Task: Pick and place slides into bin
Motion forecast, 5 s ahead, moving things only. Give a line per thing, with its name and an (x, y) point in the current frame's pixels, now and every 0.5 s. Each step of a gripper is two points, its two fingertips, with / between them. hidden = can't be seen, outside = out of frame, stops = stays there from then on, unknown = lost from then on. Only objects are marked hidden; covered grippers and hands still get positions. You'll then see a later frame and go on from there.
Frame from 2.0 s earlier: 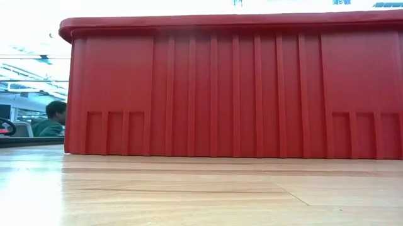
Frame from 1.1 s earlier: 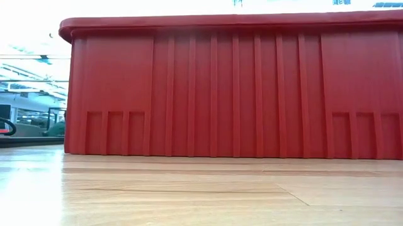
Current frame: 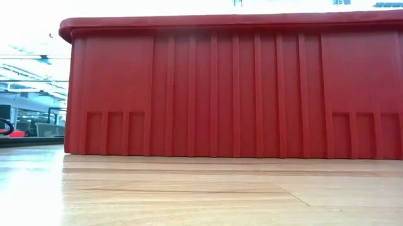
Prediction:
black slide sandal: hidden hidden hidden hidden hidden (239, 4) (238, 9) (234, 25) hidden hidden hidden
right gripper: outside outside outside outside outside outside outside (243, 30)/(254, 30) (242, 49)/(253, 49) (240, 78)/(253, 78) (238, 96)/(251, 96)

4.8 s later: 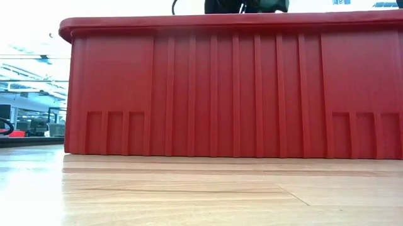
right gripper: (239, 93)/(252, 93) (234, 102)/(248, 102) (222, 103)/(259, 107) (223, 85)/(261, 91) (225, 68)/(262, 75) (230, 56)/(266, 65) (245, 72)/(281, 79) (259, 88)/(296, 92) (259, 90)/(296, 94) (259, 82)/(296, 85) outside

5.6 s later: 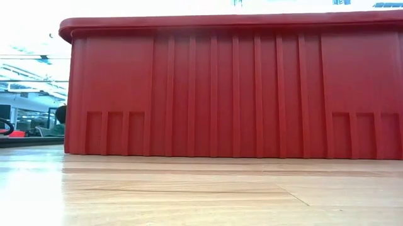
left gripper: outside outside outside outside outside outside (64, 21)/(74, 1) (77, 39)/(95, 4) (88, 54)/(101, 13) (97, 66)/(107, 22) (100, 69)/(108, 26)
right gripper: outside outside outside outside outside (349, 4)/(393, 13) (349, 11)/(383, 31) (346, 11)/(372, 35) (327, 10)/(344, 40) (312, 9)/(321, 44) (312, 9)/(321, 44)

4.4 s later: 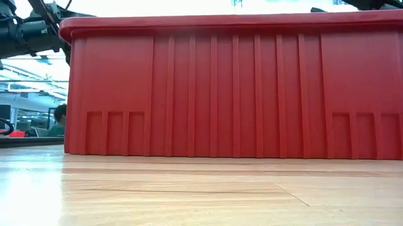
left gripper: (96, 66)/(106, 21) (99, 68)/(108, 25) (102, 71)/(109, 29) (105, 73)/(111, 33) stops

